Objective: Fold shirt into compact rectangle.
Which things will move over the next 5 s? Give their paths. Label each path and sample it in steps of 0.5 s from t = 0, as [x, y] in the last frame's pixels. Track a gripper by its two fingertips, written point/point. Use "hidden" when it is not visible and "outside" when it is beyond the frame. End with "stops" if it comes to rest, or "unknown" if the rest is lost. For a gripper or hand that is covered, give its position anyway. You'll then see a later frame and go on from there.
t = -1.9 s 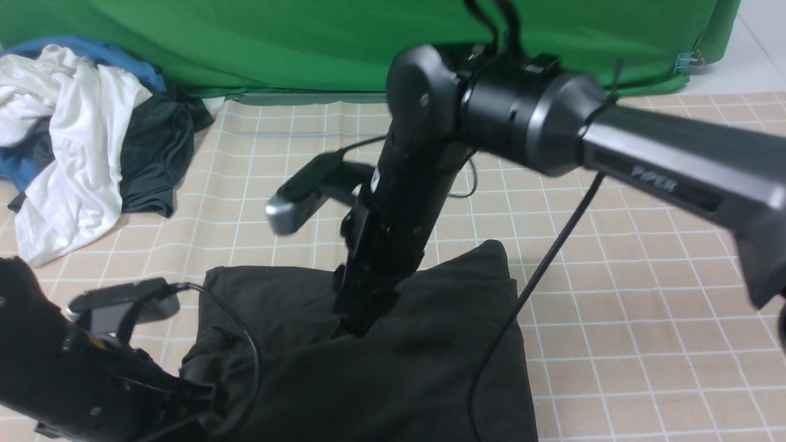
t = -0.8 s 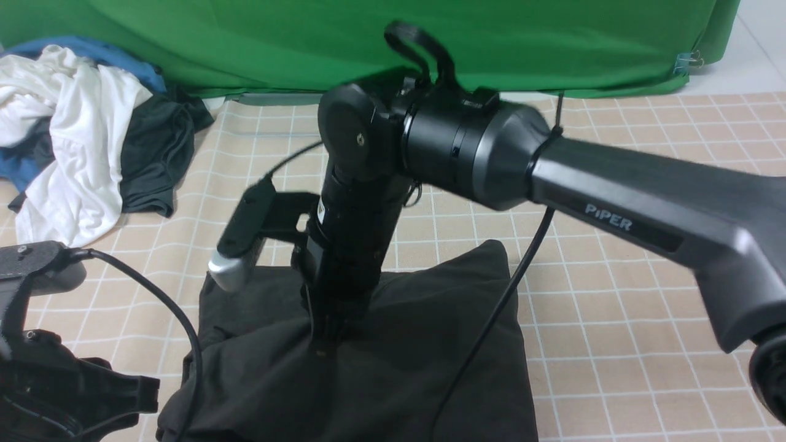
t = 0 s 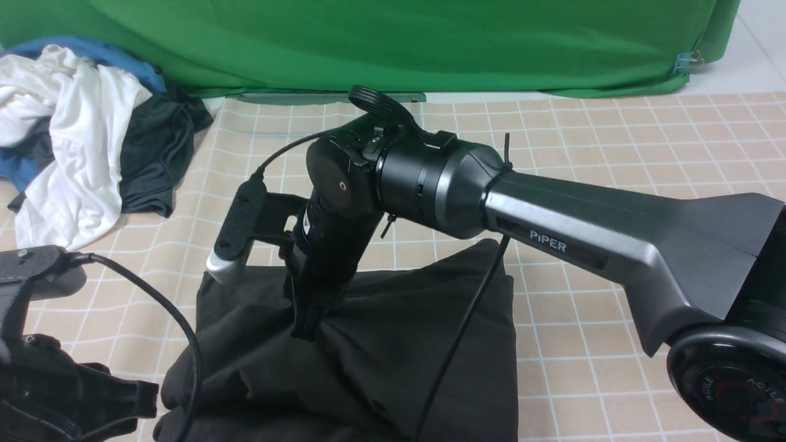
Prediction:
robot's left gripper: [127, 418]/[129, 417] [154, 334]/[157, 333] [269, 344]/[271, 344] [221, 337]/[223, 337] [229, 366]/[231, 365] [179, 428]/[181, 428] [213, 397]/[215, 397] [199, 414]/[201, 414] [191, 397]/[193, 397] [186, 383]/[188, 383] [186, 382]/[188, 382]
robot's right gripper: [301, 313]/[309, 289] [385, 190]/[387, 186] [477, 284]/[479, 282] [426, 305]/[428, 304] [382, 398]/[384, 395] [429, 359]/[431, 356] [363, 391]/[365, 389] [451, 405]/[453, 402] [442, 262]/[450, 255] [436, 303]/[455, 267] [452, 295]/[454, 291]

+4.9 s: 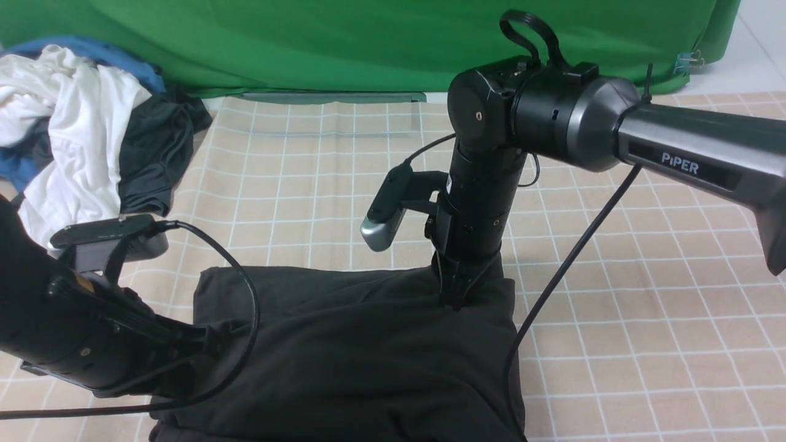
dark grey shirt: [349, 359] [351, 344] [350, 340] [350, 339] [348, 336] [348, 336] [348, 336] [348, 336] [349, 335] [419, 287] [425, 282]
robot's left gripper: [186, 382]/[188, 382] [186, 383]/[188, 383] [185, 384]/[187, 384] [237, 359]/[239, 358] [215, 439]/[216, 439] [206, 438]/[208, 438] [193, 364]/[195, 364] [151, 365]/[153, 365] [153, 379]/[155, 379] [140, 370]/[143, 370] [138, 371]/[140, 371]
robot's right gripper: [451, 303]/[454, 296] [436, 237]/[438, 233] [431, 224]/[443, 210] [426, 301]/[429, 299] [470, 369]/[472, 367] [499, 341]/[501, 339] [457, 191]/[482, 179] [429, 212]/[470, 196] [428, 215]/[436, 212] [518, 173]/[525, 171] [598, 146]/[624, 137]

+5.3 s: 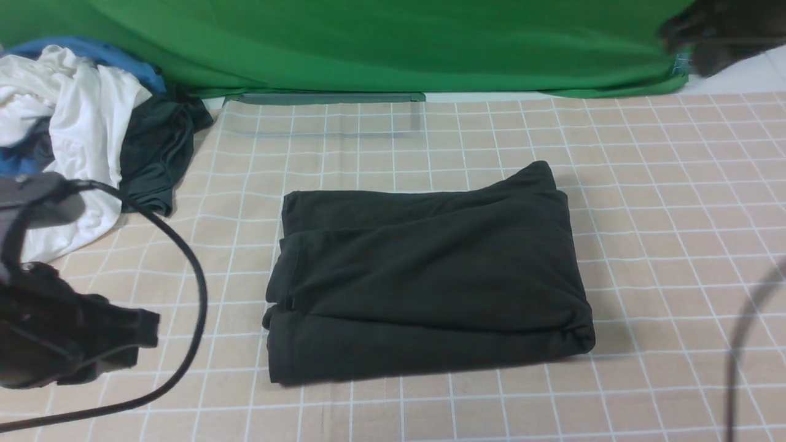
robot's left gripper: [127, 354]/[129, 354] [35, 292]/[38, 292] [34, 302]/[37, 302] [55, 274]/[57, 274] [30, 259]/[33, 259] outside [26, 375]/[29, 375] stops
robot's right gripper: [702, 66]/[706, 65] outside outside outside outside outside outside outside outside outside outside

